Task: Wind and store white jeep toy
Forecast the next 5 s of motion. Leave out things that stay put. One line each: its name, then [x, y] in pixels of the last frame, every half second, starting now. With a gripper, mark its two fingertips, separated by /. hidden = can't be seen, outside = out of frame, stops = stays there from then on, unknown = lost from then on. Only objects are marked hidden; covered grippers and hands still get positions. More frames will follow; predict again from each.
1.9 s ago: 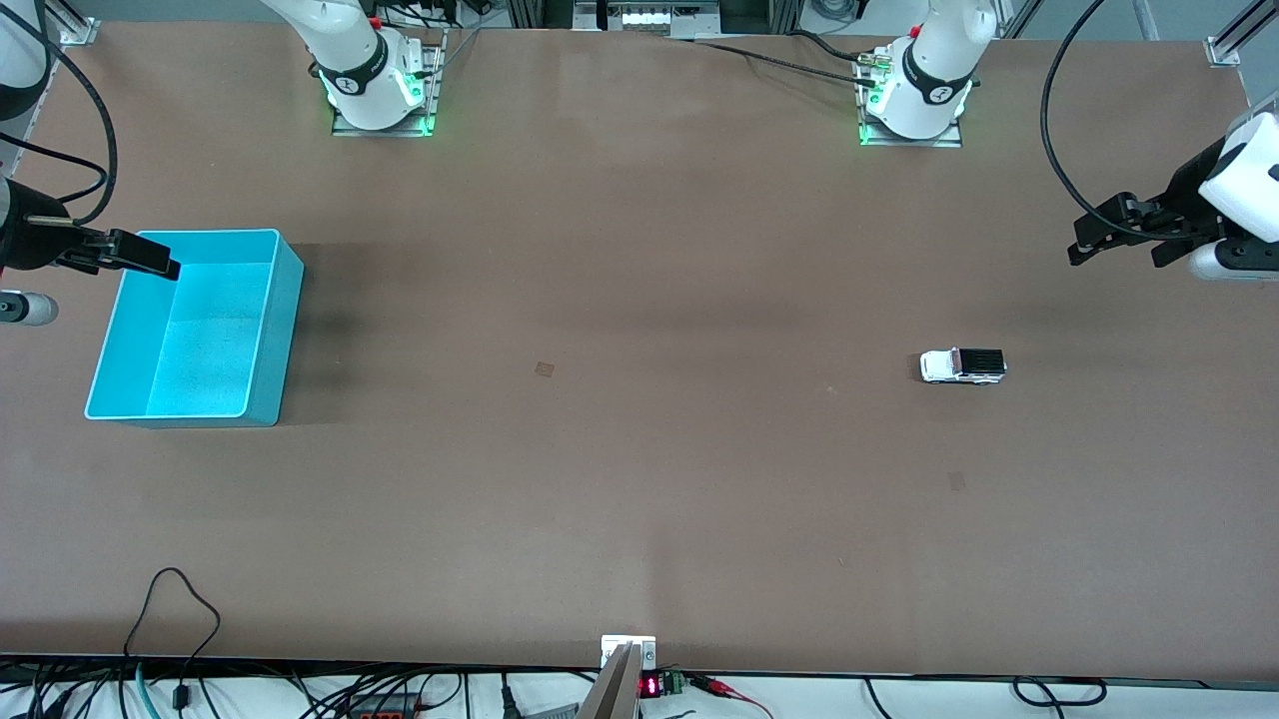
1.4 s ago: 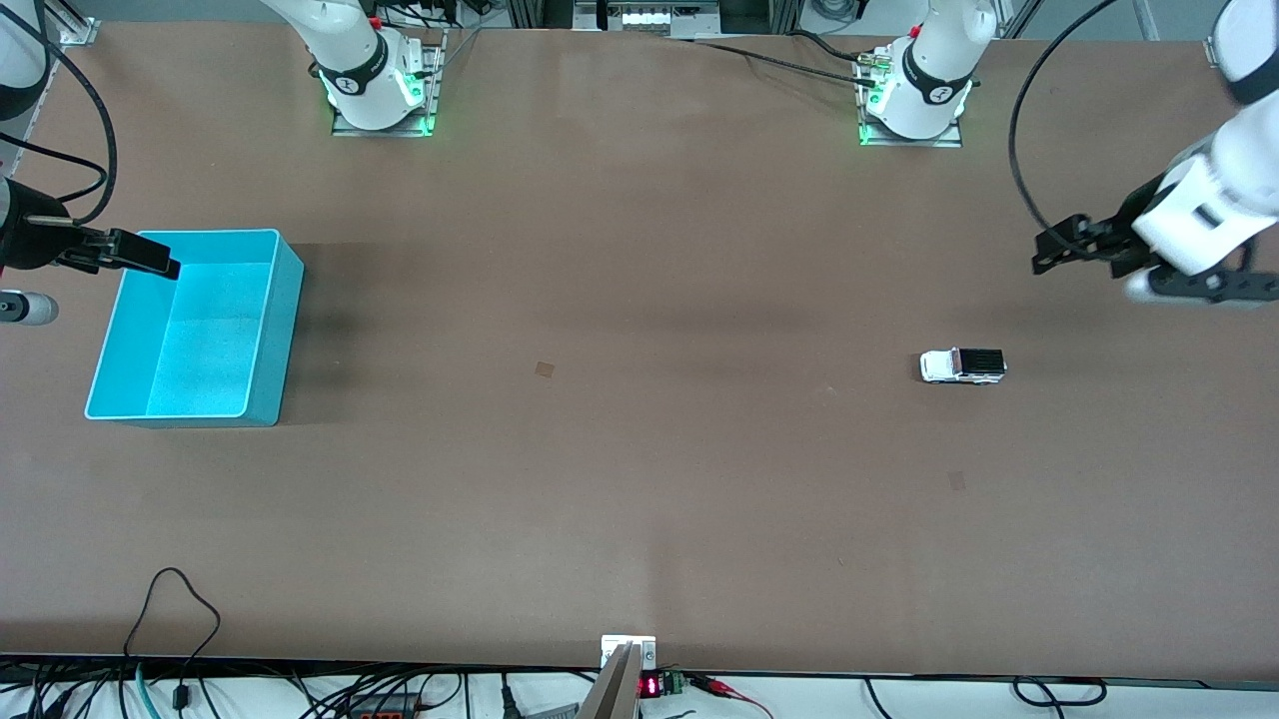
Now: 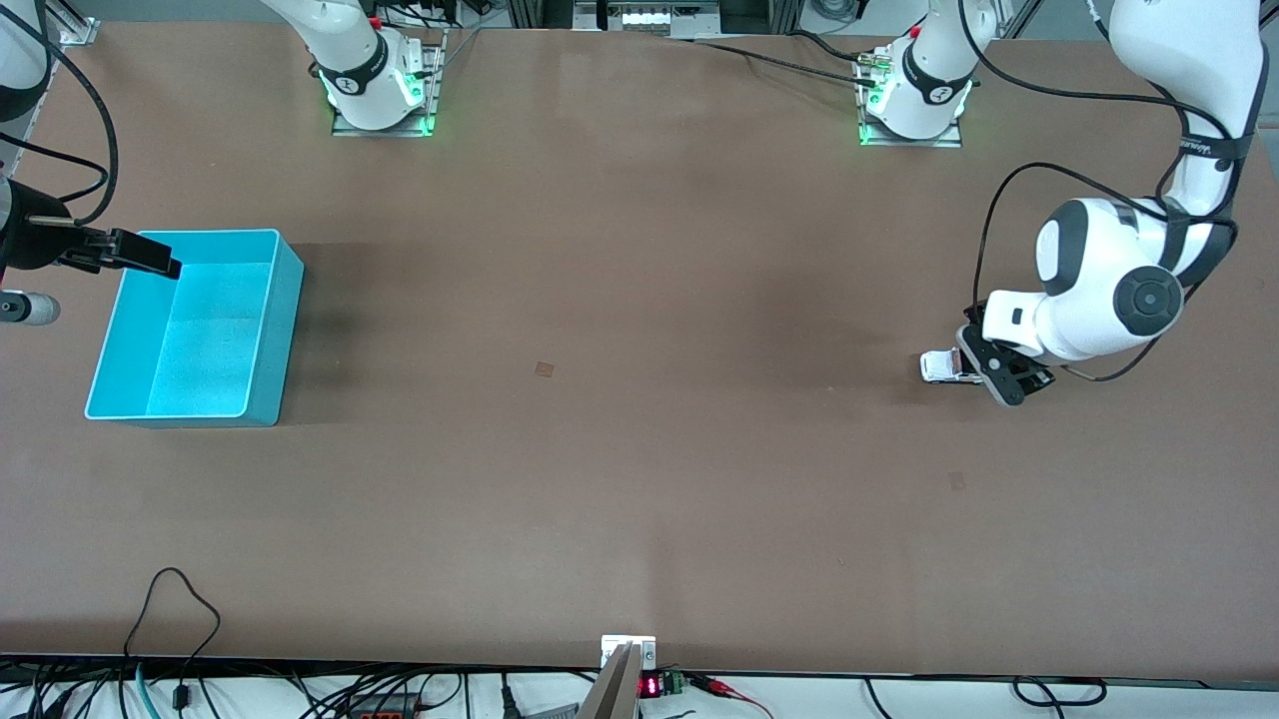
robot's left gripper: [968, 330]/[1000, 376] [972, 332]/[990, 382] [978, 336]/[991, 387] [972, 337]/[982, 387] [970, 342]/[979, 385] [971, 353]/[975, 380] [977, 356]/[981, 382] [977, 356]/[982, 383] [981, 356]/[986, 383] [987, 356]/[992, 382] [995, 355]/[1001, 381]

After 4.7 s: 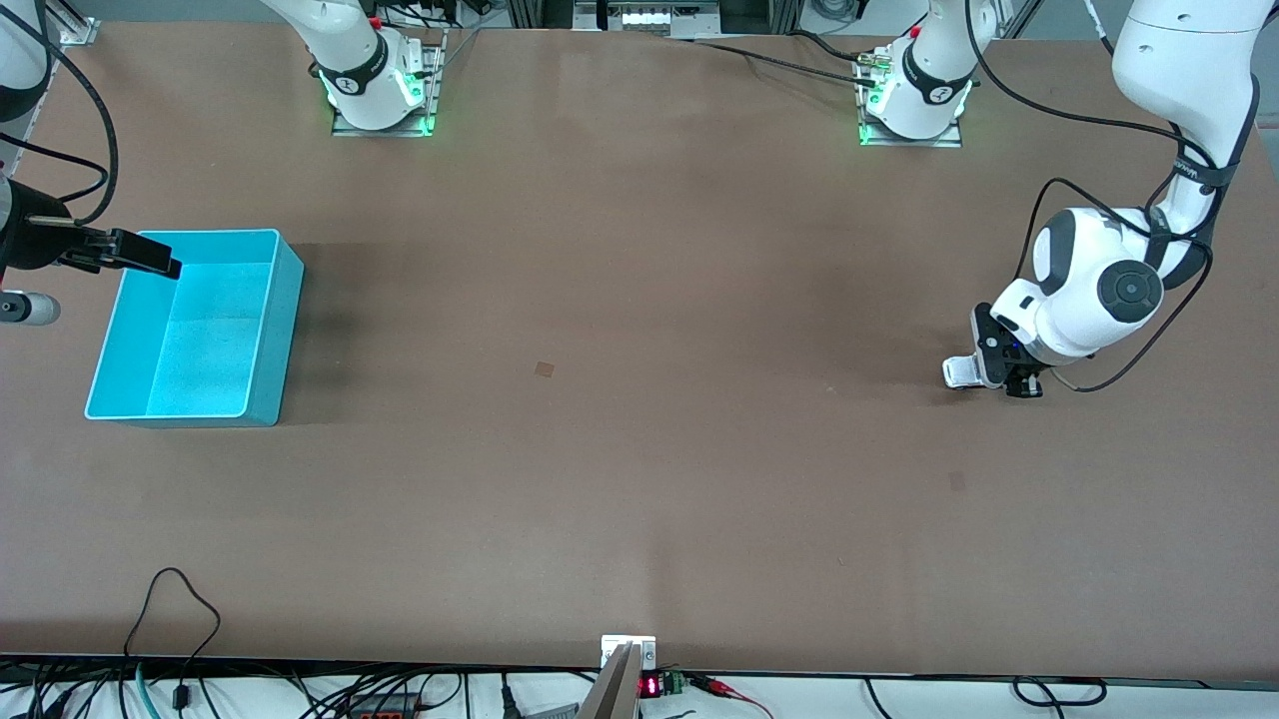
white toy jeep: [985, 369] [989, 369] [995, 369] [1013, 368] [1039, 366] [1054, 365] [1060, 364] [1028, 365] [961, 369] [870, 373] [779, 378]
robot's left gripper: [993, 355]/[999, 382] [995, 355]/[1001, 381] [1000, 354]/[1006, 381] [1022, 353]/[1029, 380] [1046, 352]/[1052, 378] [1075, 350]/[1081, 377] [1063, 349]/[1069, 381] [1070, 338]/[1077, 389] [1076, 336]/[1083, 387] [1062, 340]/[1067, 392] [1034, 351]/[1039, 403]

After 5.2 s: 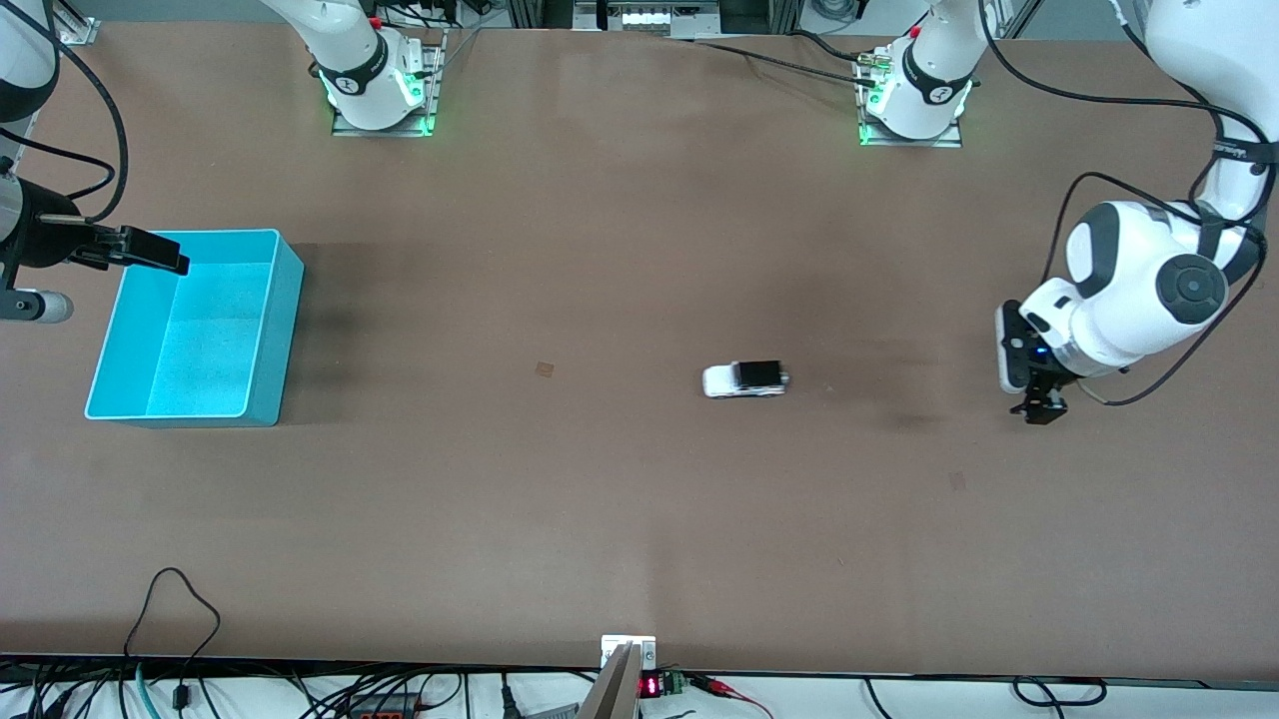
white toy jeep: [745, 379] [650, 383] [569, 387] [538, 389] [516, 389] stops
robot's left gripper: [1010, 355]/[1016, 409] [952, 352]/[967, 407] [935, 355]/[970, 406] [941, 370]/[998, 401] [998, 385]/[1065, 393] [1054, 352]/[1127, 351] [1075, 343]/[1150, 340] [1081, 341]/[1157, 337] stops
robot's right gripper: [110, 262]/[182, 267] [111, 262]/[183, 266] [111, 261]/[183, 265] [111, 260]/[183, 265] [128, 264]/[200, 265] [184, 286]/[252, 274] [241, 318]/[299, 284] [342, 332]/[388, 288] [404, 357]/[435, 307] [452, 378]/[474, 327] [484, 397]/[502, 346]

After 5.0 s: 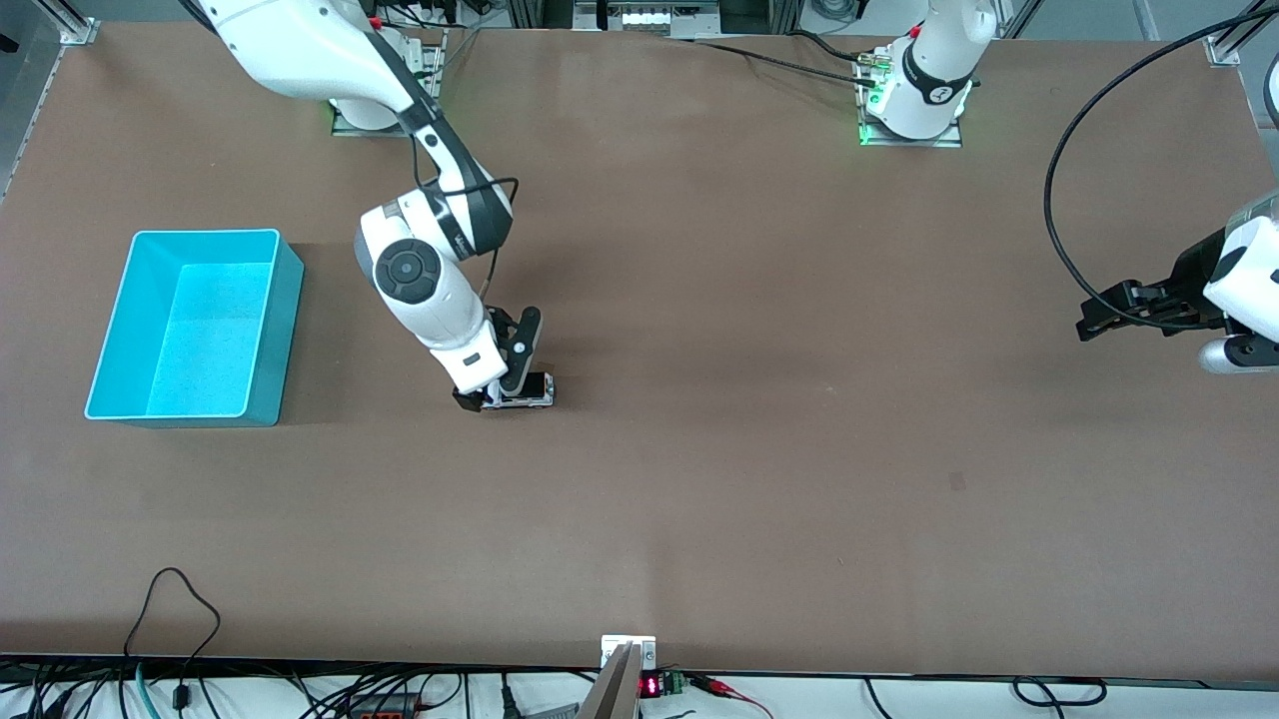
white toy jeep: [516, 389] [516, 389] [516, 391] [507, 395] [426, 399] [274, 358] [209, 321] [188, 316] [201, 332] [211, 337] [223, 333]
robot's right gripper: [485, 399]/[503, 348] [494, 413]/[507, 364] [504, 412]/[513, 372] [502, 412]/[509, 382] [402, 413]/[421, 382] [239, 355]/[276, 334] [171, 309]/[210, 301] [163, 311]/[199, 310] [181, 328]/[215, 328] [187, 331]/[221, 332] [205, 327]/[237, 327]

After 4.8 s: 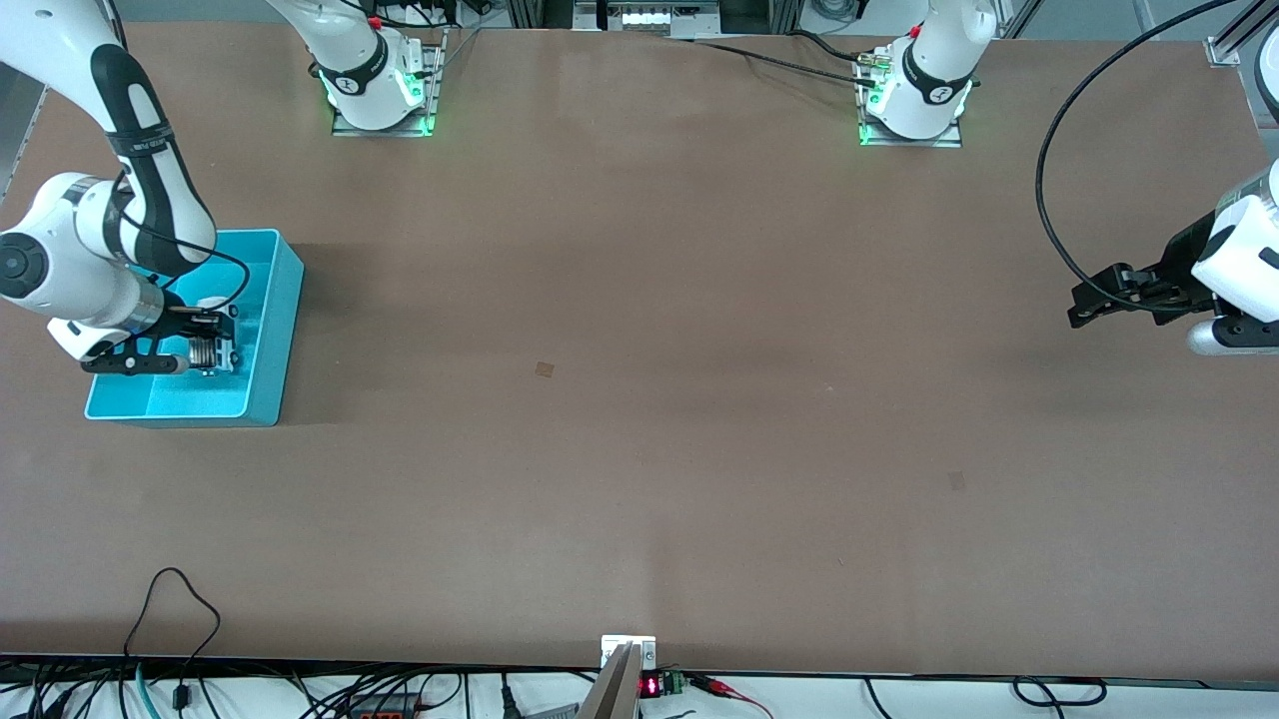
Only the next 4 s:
robot's right gripper: [192, 333]/[226, 333] [212, 321]/[244, 321] [218, 316]/[246, 317] [210, 316]/[251, 316] [187, 311]/[242, 310] [121, 288]/[185, 286] [68, 268]/[144, 262] [44, 249]/[125, 241] [69, 250]/[146, 240]

